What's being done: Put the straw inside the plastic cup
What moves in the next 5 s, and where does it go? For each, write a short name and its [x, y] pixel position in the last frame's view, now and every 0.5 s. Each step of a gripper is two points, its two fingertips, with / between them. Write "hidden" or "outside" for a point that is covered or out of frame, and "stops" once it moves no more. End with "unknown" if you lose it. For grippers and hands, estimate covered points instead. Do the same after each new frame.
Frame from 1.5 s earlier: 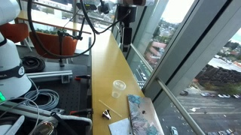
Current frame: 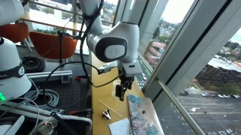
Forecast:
pale translucent straw: [110, 108] [110, 108] [110, 108] [110, 108] [110, 108] [110, 108] [110, 108] [110, 108] [111, 106] [112, 104] [109, 102]
gripper: [122, 100]/[129, 89] [119, 103]/[125, 94] [114, 100]/[121, 93] [112, 101]/[119, 94] [112, 102]/[119, 95] [111, 109]/[118, 100] [113, 111]/[119, 102] [113, 112]/[118, 104] [116, 110]/[117, 106] [116, 108]/[117, 107] [113, 107]/[113, 106]

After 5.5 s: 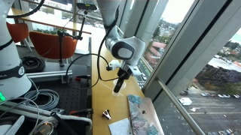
pale translucent straw: [112, 90] [116, 75] [116, 73] [116, 71] [118, 75] [118, 72] [119, 72] [119, 73] [119, 74] [119, 75] [119, 77]
gripper: [115, 93]/[116, 92] [118, 78]/[118, 77] [119, 78]/[119, 77] [118, 76]/[119, 75] [119, 78]/[119, 78] [117, 76]/[118, 75] [118, 77]/[118, 77] [118, 78]/[119, 77] [118, 78]/[119, 77] [118, 80]/[119, 79] [118, 81]/[119, 80]

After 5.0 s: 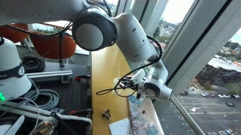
pale translucent straw: [119, 77] [116, 78] [114, 79] stops
gripper: [118, 81]/[119, 80] [119, 83]/[124, 79] [120, 81]/[126, 74] [114, 73]/[116, 65] [102, 72]/[100, 64] [90, 71]/[90, 64] [91, 69]/[92, 62] [95, 72]/[93, 63] [105, 71]/[99, 64] [112, 75]/[102, 70] [114, 77]/[103, 73]

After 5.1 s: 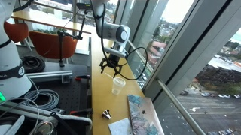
gripper: [114, 78]/[103, 73] [115, 79]/[103, 75] [118, 78]/[106, 74] [123, 76]/[111, 73] [113, 79]/[103, 75] [113, 79]/[101, 75] [116, 80]/[105, 76] [116, 79]/[105, 75] [115, 76]/[104, 73] [116, 73]/[105, 70] [117, 73]/[106, 70]

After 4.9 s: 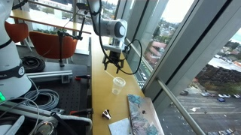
gripper: [117, 73]/[106, 70] [116, 74]/[105, 71] [116, 75]/[105, 71] [118, 74]/[108, 71] [120, 73]/[109, 70] [116, 73]/[106, 70] [116, 75]/[105, 72] [116, 76]/[105, 73] [119, 75]/[108, 72] [124, 74]/[113, 71] [117, 72]/[107, 69]

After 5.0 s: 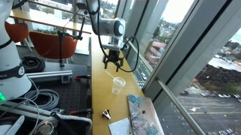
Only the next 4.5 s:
pale translucent straw: [114, 78] [114, 78] [114, 78] [114, 78] [114, 78] [114, 78] [116, 77] [119, 83] stops
gripper: [117, 72]/[107, 69] [114, 68]/[102, 66] [114, 72]/[102, 69] [115, 71]/[104, 69] [115, 72]/[103, 69] [116, 76]/[104, 73] [120, 74]/[109, 72] [130, 70]/[118, 68] [122, 65]/[112, 60] [115, 67]/[106, 62]

